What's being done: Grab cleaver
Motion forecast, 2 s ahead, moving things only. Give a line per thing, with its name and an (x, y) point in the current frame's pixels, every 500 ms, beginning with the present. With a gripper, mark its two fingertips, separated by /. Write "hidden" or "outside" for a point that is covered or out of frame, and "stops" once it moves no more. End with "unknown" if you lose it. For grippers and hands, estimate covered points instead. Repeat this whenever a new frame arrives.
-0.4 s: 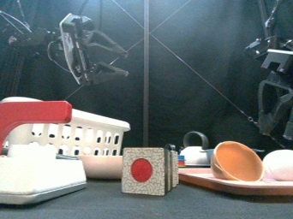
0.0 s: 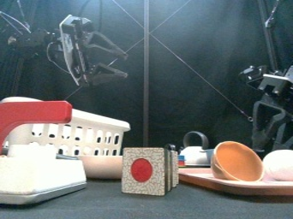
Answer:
right gripper: (257, 155)/(279, 160) (260, 162)/(282, 167) (263, 169)/(284, 173) (260, 172)/(279, 176) (258, 173)/(278, 176)

